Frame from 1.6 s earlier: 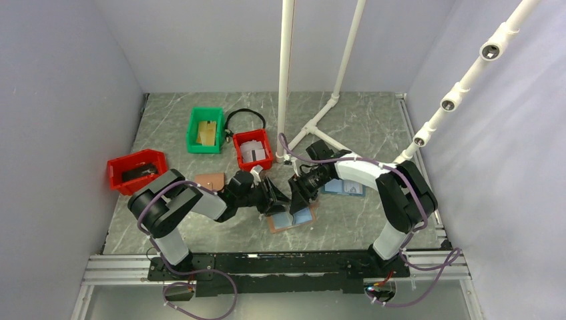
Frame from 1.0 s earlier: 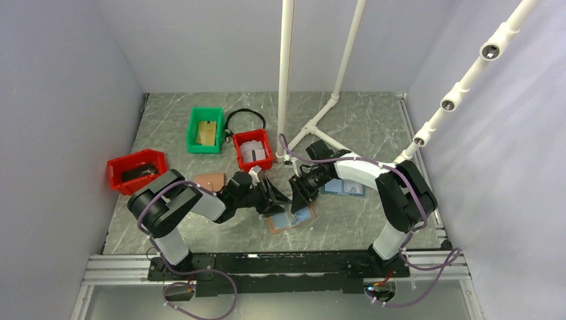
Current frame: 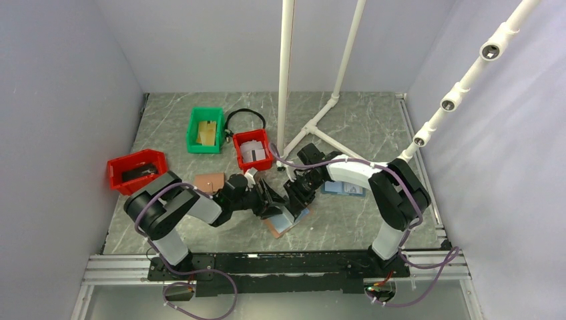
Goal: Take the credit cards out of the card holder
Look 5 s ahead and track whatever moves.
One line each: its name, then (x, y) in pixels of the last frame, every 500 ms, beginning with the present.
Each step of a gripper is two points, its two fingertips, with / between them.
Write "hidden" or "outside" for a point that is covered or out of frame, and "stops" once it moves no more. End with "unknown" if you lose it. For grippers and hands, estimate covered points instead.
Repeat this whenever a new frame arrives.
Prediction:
brown card holder with blue sleeves: (287, 219) (287, 219) (287, 219) (290, 213) (293, 209) (296, 209) (297, 205) stops
gold card with black stripe: hidden hidden (283, 214) (286, 210) (289, 208) (290, 208) (292, 204) stops
robot's left gripper: (282, 211)/(288, 203) (277, 210)/(283, 202) (277, 211)/(282, 205) (277, 212)/(277, 212) (286, 203)/(286, 203) (287, 205)/(287, 205) (290, 200)/(290, 200) (291, 199)/(291, 199) (292, 198)/(292, 198) (288, 199)/(288, 199) (283, 200)/(283, 200)
robot's right gripper: (291, 214)/(294, 210) (291, 213)/(294, 210) (288, 217)/(291, 213) (290, 214)/(293, 210) (297, 194)/(301, 189) (297, 199)/(300, 194) (297, 201)/(299, 195) (298, 201)/(300, 197) (298, 201)/(298, 201) stops

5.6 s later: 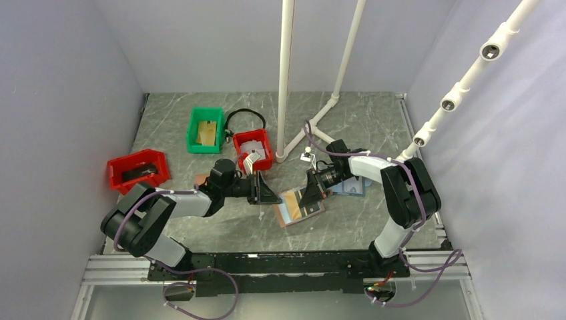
brown card holder with blue sleeves: (299, 206) (299, 207) (297, 207) (291, 206) (279, 216) (272, 222) stops
gold card with black stripe: (295, 204) (295, 205) (296, 205) (296, 204) (299, 203) (300, 203) (298, 204) (291, 196) (289, 195) (258, 179) (223, 159)
black card: (310, 203) (310, 204) (308, 204) (304, 204) (289, 210) (280, 213) stops
robot's left gripper: (280, 201)/(281, 201) (286, 203)/(288, 203) (286, 204)/(286, 204) (279, 203)/(279, 203) (273, 207)/(273, 207) (261, 200)/(267, 199) (249, 190)/(260, 184) (280, 185)/(287, 179) (291, 185)/(291, 185) (270, 177)/(270, 177) (207, 159)/(207, 159)
robot's right gripper: (299, 205)/(299, 205) (299, 206)/(299, 206) (299, 207)/(299, 207) (298, 206)/(298, 206) (303, 205)/(303, 205) (304, 203)/(304, 203) (301, 205)/(301, 205) (295, 197)/(295, 197) (295, 195)/(295, 195) (297, 192)/(296, 188) (306, 198)/(306, 191)

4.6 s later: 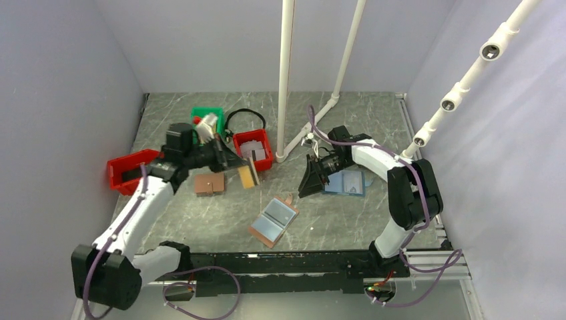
gold card with black stripe: (249, 174) (213, 153) (198, 138) (204, 129) (207, 133) stops
robot's left gripper: (247, 163)/(247, 163) (200, 152)/(200, 152) (197, 125)/(197, 125) (198, 116)/(201, 115) (170, 112)/(190, 105) (194, 155)/(207, 141) (246, 199)/(261, 190) (265, 211)/(281, 203) (271, 211)/(281, 204) (271, 214)/(274, 211) (286, 210)/(286, 210)
robot's right gripper: (299, 195)/(299, 190) (308, 198)/(308, 191) (311, 202)/(311, 195) (312, 203)/(312, 195) (315, 196)/(316, 184) (317, 203)/(317, 188) (317, 206)/(318, 190) (314, 204)/(316, 191) (309, 201)/(311, 193) (289, 203)/(290, 201) (293, 202)/(294, 200)

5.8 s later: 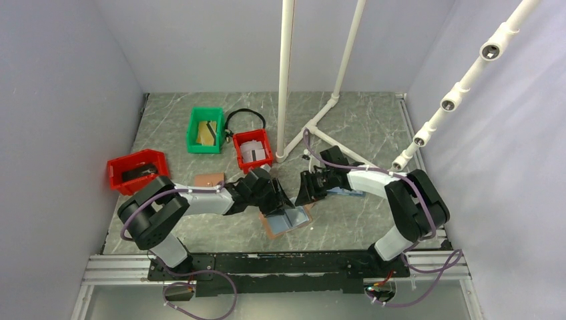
brown card holder with blue sleeves: (287, 220) (286, 221) (286, 221) (285, 221) (283, 222) (285, 220) (286, 218) (283, 217) (276, 217) stops
robot's left gripper: (284, 213)/(293, 207) (284, 213)/(295, 206) (284, 213)/(294, 205) (282, 213)/(288, 209) (281, 214)/(288, 207) (282, 211)/(291, 201) (285, 208)/(287, 206) (281, 204)/(281, 204) (275, 207)/(283, 201) (270, 212)/(282, 204) (269, 214)/(282, 208)
robot's right gripper: (296, 204)/(300, 203) (295, 206)/(297, 206) (292, 206)/(296, 206) (293, 204)/(300, 202) (290, 209)/(293, 209) (287, 210)/(289, 210) (285, 211)/(288, 211) (288, 213)/(294, 212) (288, 210)/(289, 210) (283, 208)/(284, 209) (276, 204)/(278, 206)

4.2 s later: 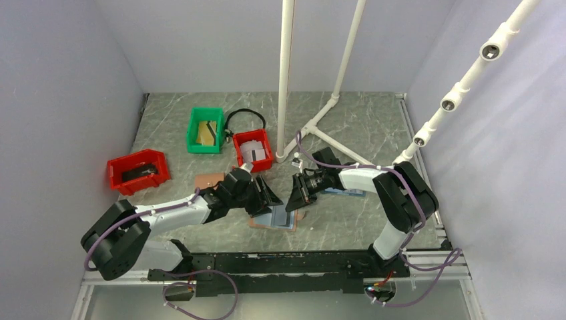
robot's left gripper: (271, 210)/(282, 203) (270, 212)/(282, 205) (270, 213)/(279, 209) (263, 217)/(263, 217) (249, 219)/(254, 216) (271, 201)/(275, 199) (273, 211)/(277, 209) (273, 214)/(277, 212) (272, 216)/(276, 213) (272, 216)/(276, 214) (272, 222)/(276, 219)
robot's right gripper: (286, 209)/(287, 209) (279, 205)/(281, 206) (274, 205)/(276, 207) (276, 207)/(279, 208) (279, 213)/(283, 213) (279, 213)/(283, 212) (281, 211)/(285, 210) (282, 212)/(286, 210) (282, 212)/(286, 210) (283, 211)/(288, 209) (281, 212)/(283, 212)

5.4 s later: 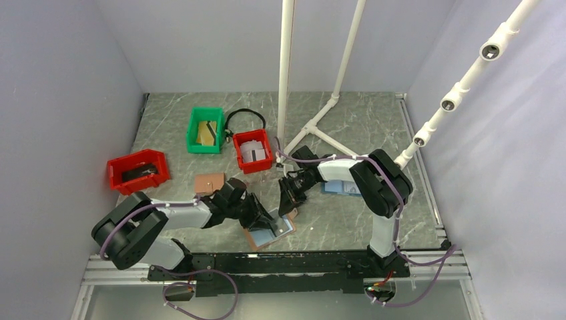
black card: (279, 225) (279, 225) (276, 224) (274, 223) (272, 222) (271, 220) (269, 219) (266, 219) (253, 208) (229, 191) (201, 169)
robot's left gripper: (269, 226)/(274, 221) (268, 225)/(274, 218) (268, 211)/(274, 206) (260, 218)/(271, 211) (265, 221)/(275, 215) (269, 222)/(269, 222) (265, 220)/(265, 220) (262, 220)/(262, 219) (252, 211)/(252, 211) (227, 188)/(227, 188) (183, 163)/(183, 163)
robot's right gripper: (279, 214)/(280, 214) (279, 215)/(280, 215) (279, 221)/(280, 220) (281, 218)/(282, 218) (278, 218)/(280, 218) (278, 217)/(280, 218) (278, 218)/(280, 218) (277, 218)/(279, 218) (277, 218)/(279, 218) (280, 215)/(283, 211) (299, 197)/(300, 192)

